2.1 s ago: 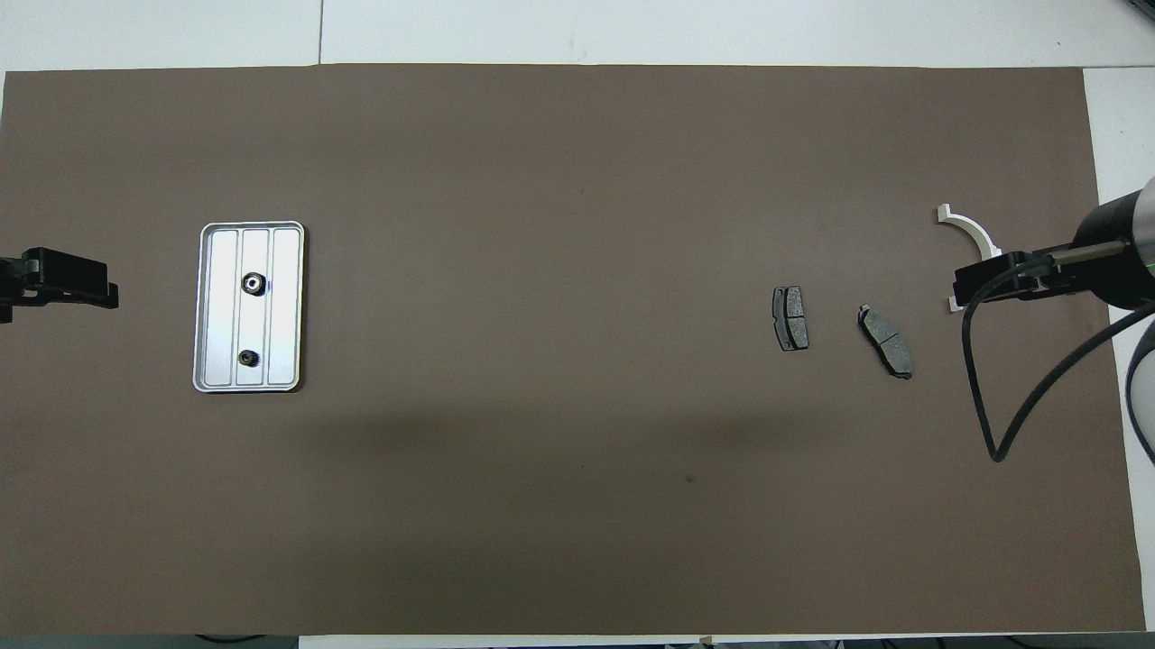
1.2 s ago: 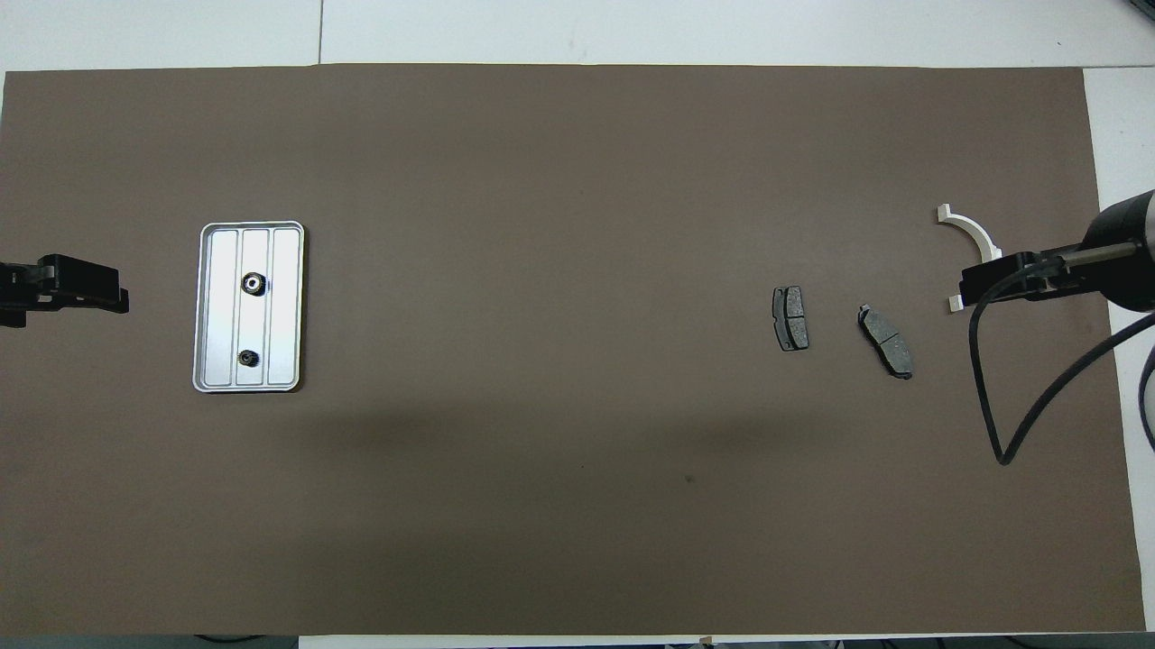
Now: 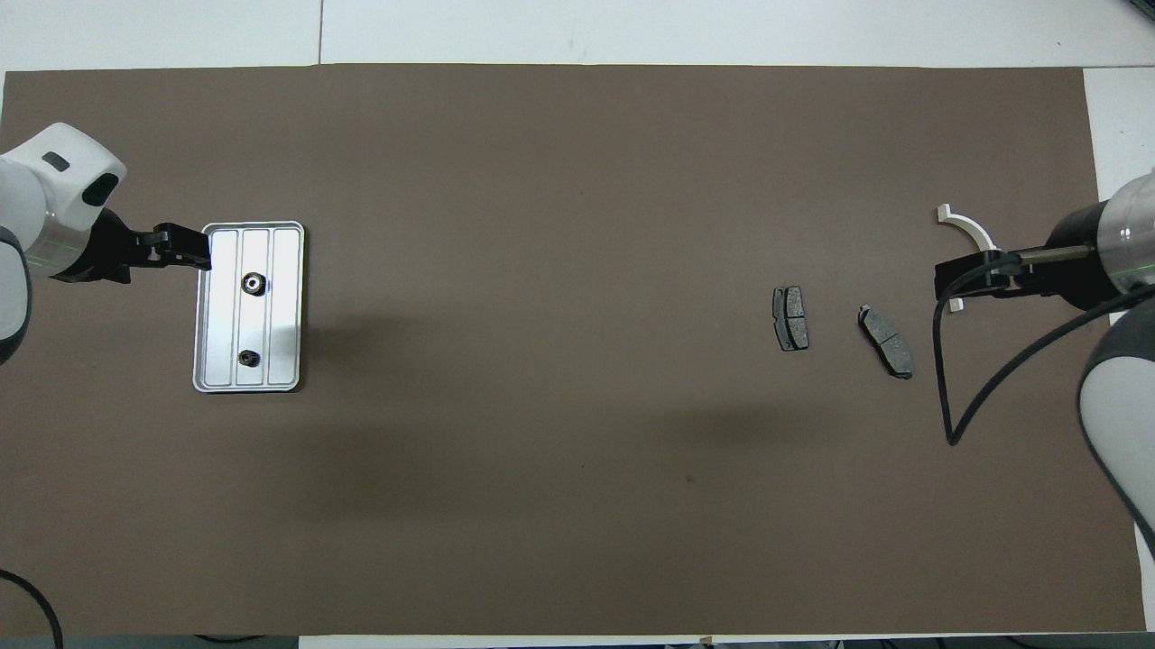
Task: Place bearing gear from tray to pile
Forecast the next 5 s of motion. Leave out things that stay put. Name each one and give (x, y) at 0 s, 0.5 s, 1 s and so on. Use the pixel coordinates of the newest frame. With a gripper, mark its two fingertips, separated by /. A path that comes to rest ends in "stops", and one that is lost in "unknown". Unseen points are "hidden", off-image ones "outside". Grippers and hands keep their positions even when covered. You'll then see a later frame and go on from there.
larger black bearing gear: (254, 283) (254, 283) (254, 283) (254, 283) (254, 283) (254, 283) hidden hidden hidden (532, 343) (532, 343)
robot's left gripper: (201, 259)/(124, 271) (233, 269)/(177, 281) (254, 271)/(207, 283) (254, 271)/(215, 282) (264, 270)/(225, 282) (258, 273)/(236, 279) (316, 265)/(295, 276) (487, 300)/(469, 315) (535, 327)/(518, 343) (517, 319)/(472, 358) (326, 322)/(258, 346)
robot's right gripper: (1040, 284)/(942, 288) (919, 300)/(834, 304) (863, 291)/(788, 294) (857, 293)/(782, 294) (857, 292)/(782, 294) (857, 290)/(781, 292) (848, 287)/(773, 290) (868, 281)/(792, 283) (877, 274)/(800, 277) (877, 280)/(800, 283) (806, 308)/(729, 300)

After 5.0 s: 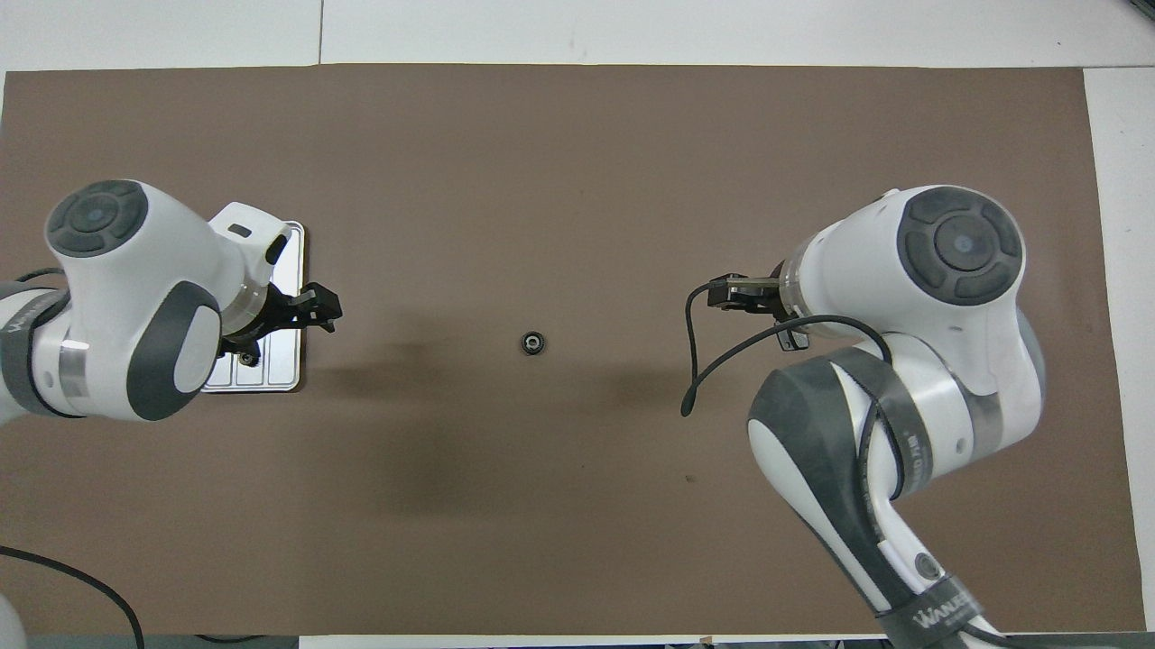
robot's left gripper: (325, 322)/(257, 346) (261, 333)/(205, 343) (263, 348)/(219, 356) (264, 355)/(224, 362) (262, 356)/(229, 362) (260, 358)/(232, 362) (249, 356)/(233, 359) (223, 341)/(206, 345) (240, 339)/(222, 344) (255, 327)/(237, 334) (331, 320)/(314, 328)
robot's right gripper: (805, 308)/(728, 300) (653, 367)/(584, 349) (574, 374)/(511, 352) (571, 350)/(513, 329) (570, 343)/(513, 322) (567, 345)/(511, 322) (562, 352)/(511, 330) (556, 350)/(516, 333) (548, 347)/(528, 337) (552, 340)/(531, 330) (721, 235)/(694, 234)

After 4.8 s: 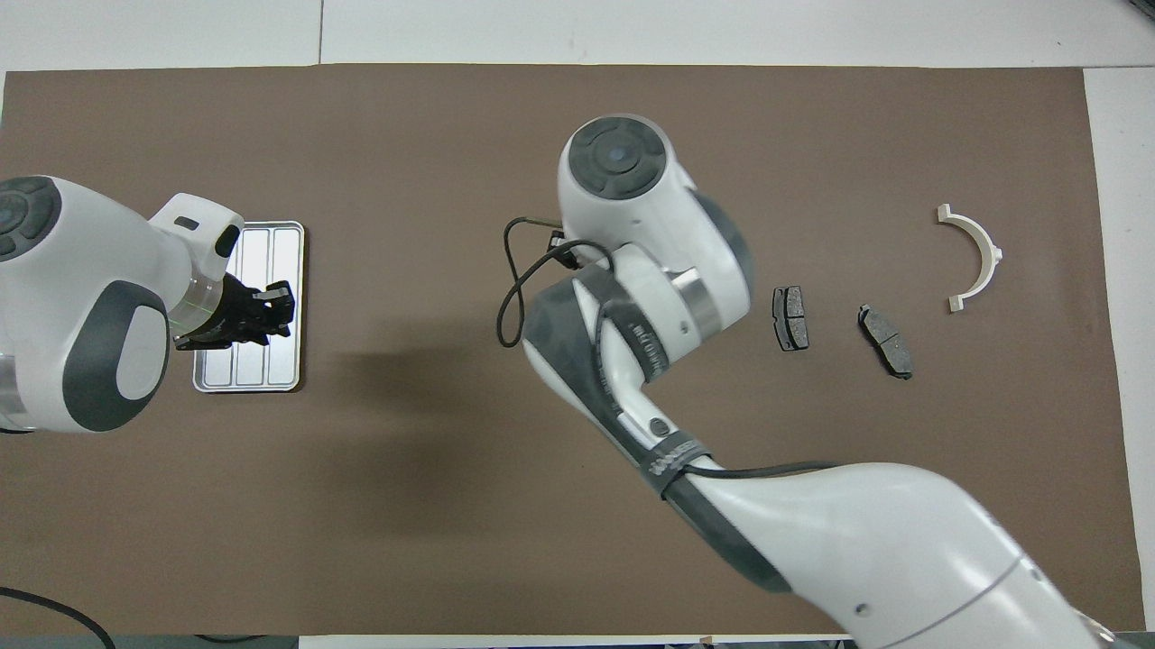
robot's left gripper: (279, 326)/(262, 333) (453, 326)/(438, 335) (558, 329)/(545, 338) (561, 324)/(548, 333) (562, 329)/(549, 338) (562, 329)/(549, 338) (523, 304)/(470, 343) (236, 267)/(162, 313) (179, 276)/(96, 313) (156, 275)/(65, 305) (160, 278)/(69, 307)
robot's right gripper: (622, 278)/(597, 272) (842, 195)/(814, 199) (880, 199)/(856, 203) (870, 197)/(848, 201) (869, 197)/(839, 203) (878, 195)/(815, 208) (833, 220)/(763, 221) (672, 286)/(604, 266) (580, 331)/(520, 308) (571, 324)/(513, 303) (580, 336)/(524, 315)

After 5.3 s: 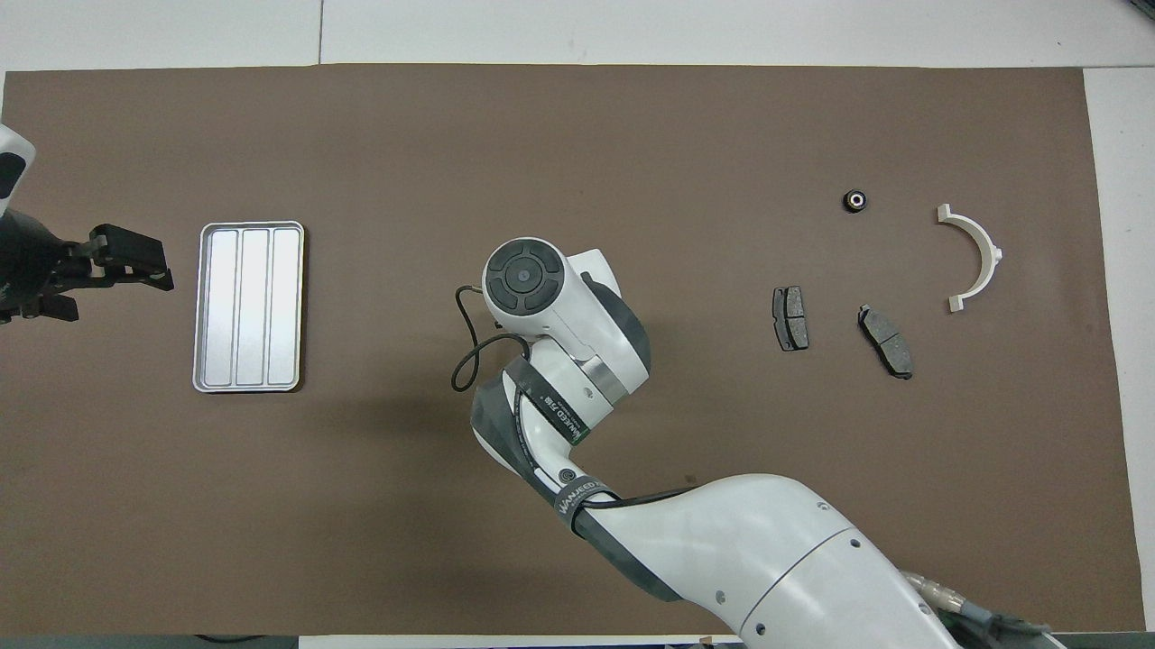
robot's right gripper: (576, 333)/(529, 316) (559, 322)/(548, 318) (561, 323)/(550, 319) (607, 293)/(595, 289) (741, 217)/(728, 218) (807, 202)/(795, 204) (804, 207)/(787, 210) (829, 198)/(770, 210) (840, 192)/(780, 204) (878, 175)/(813, 186) (1027, 228)/(935, 240)

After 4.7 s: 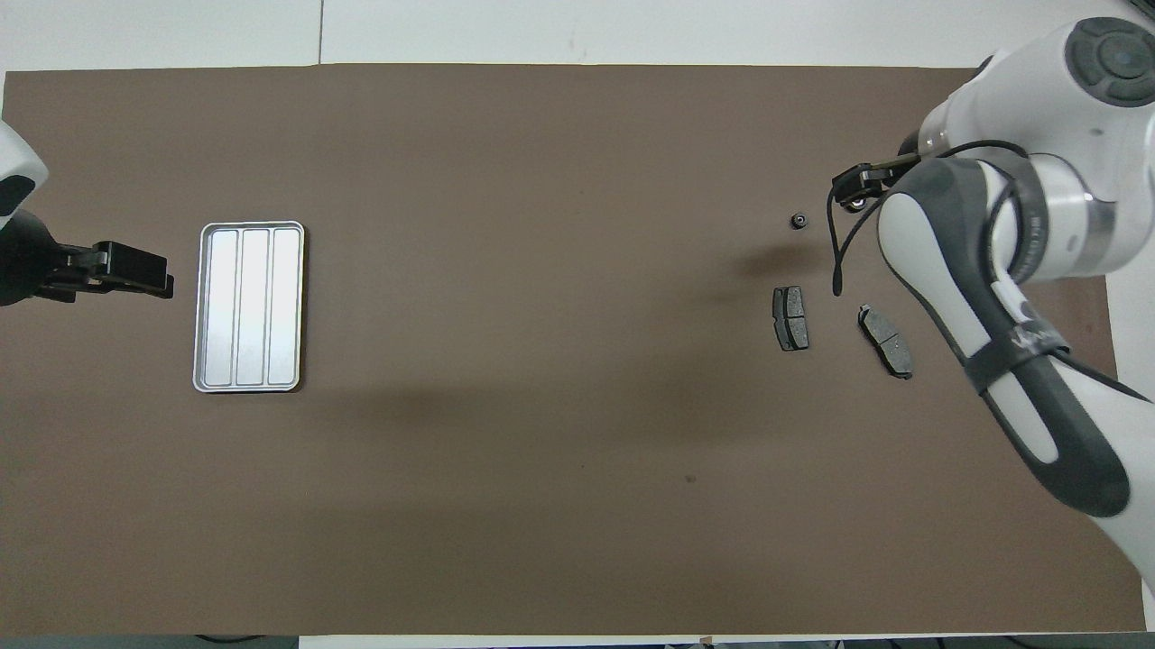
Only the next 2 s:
robot's right gripper: (916, 186)/(845, 196) (1063, 264)/(964, 277) (1080, 320)/(980, 331) (1078, 314)/(978, 326) (1081, 291)/(979, 303)

